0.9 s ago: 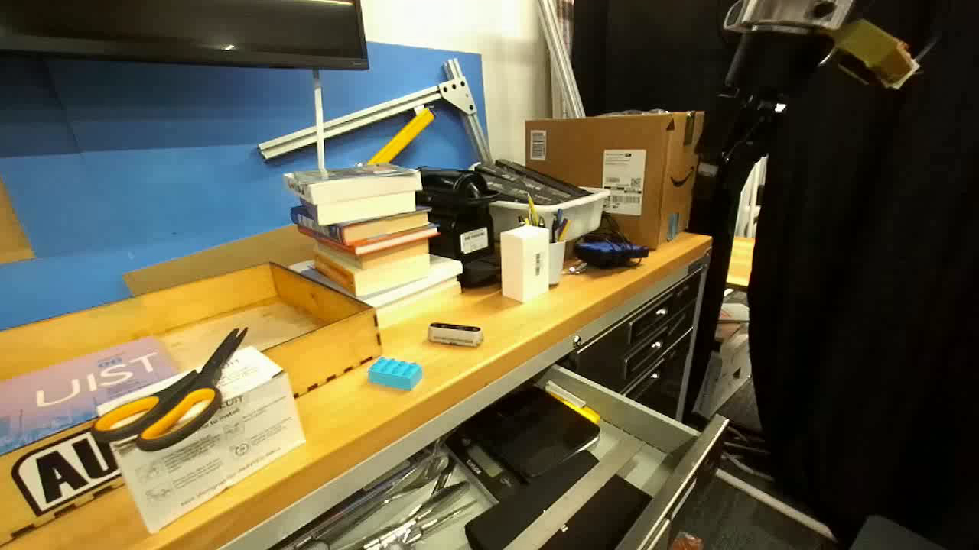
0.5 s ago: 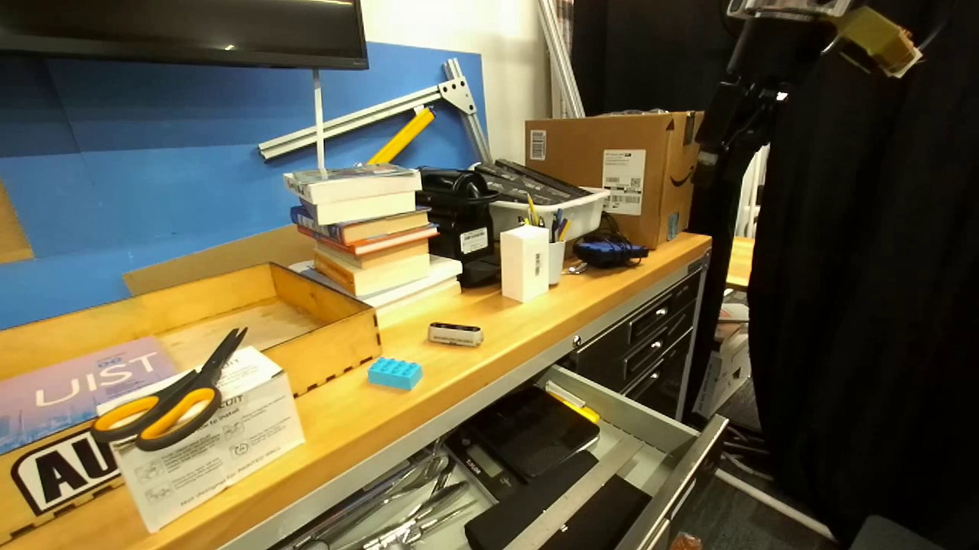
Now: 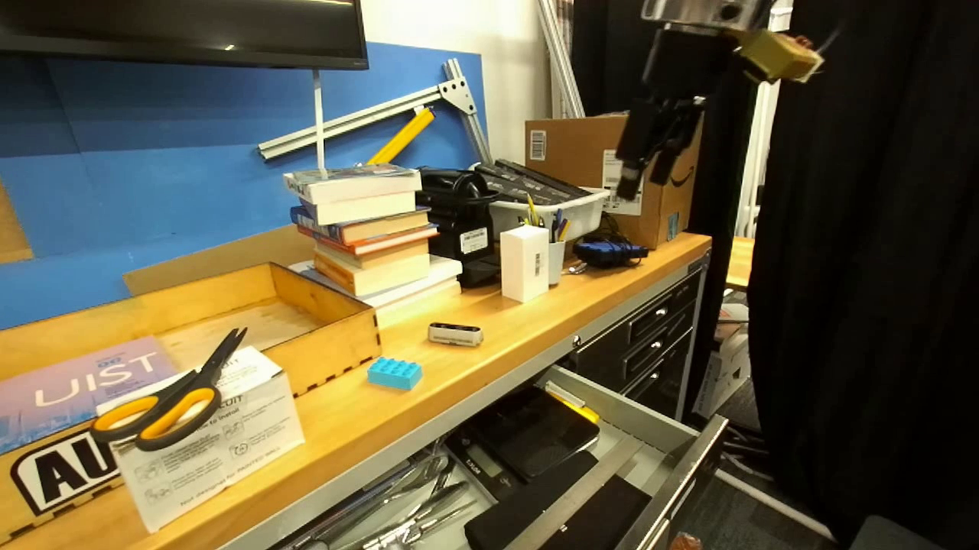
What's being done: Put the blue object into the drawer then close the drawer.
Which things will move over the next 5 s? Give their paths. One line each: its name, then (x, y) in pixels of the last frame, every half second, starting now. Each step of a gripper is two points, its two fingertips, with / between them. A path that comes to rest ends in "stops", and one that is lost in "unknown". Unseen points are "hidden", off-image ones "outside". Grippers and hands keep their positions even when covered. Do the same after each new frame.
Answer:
blue toy brick: (395, 373) (395, 373) (400, 369) (405, 366) (410, 362) (420, 363) (472, 352) (563, 384) (609, 481) stops
gripper: (656, 185)/(627, 199) (494, 261)/(466, 299) (400, 334)/(370, 389) (403, 319)/(376, 367) (424, 337)/(404, 373) (428, 356)/(417, 373) (472, 345)/(461, 361) (571, 374)/(564, 394) (613, 445)/(607, 474) (630, 395)/(612, 452) (721, 393)/(702, 451)

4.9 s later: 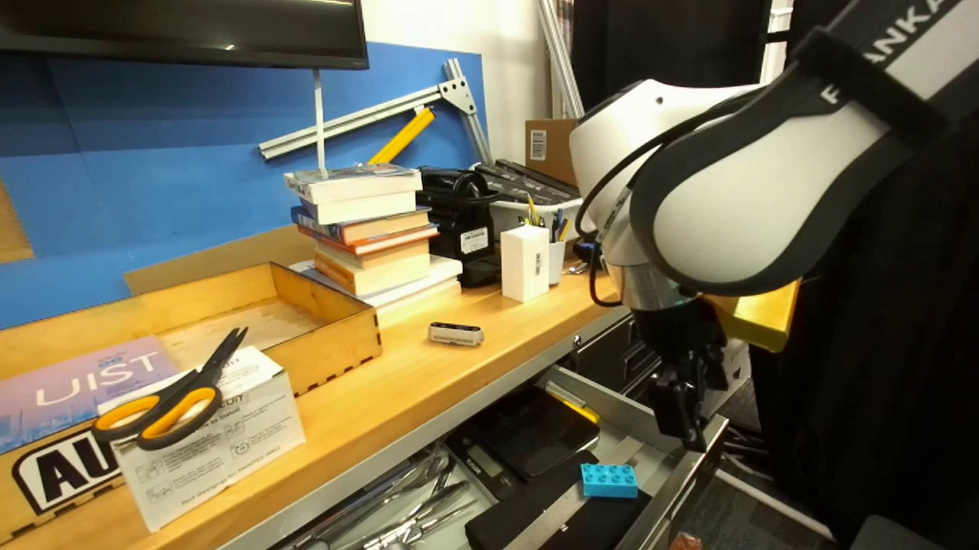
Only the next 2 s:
metal tool drawer: (505, 492) (505, 492) (479, 485) (441, 476) (403, 466)
gripper: (713, 387)/(694, 443) (730, 435)/(713, 499) (704, 454)/(686, 521) (654, 419)/(619, 477) (583, 392)/(541, 435)

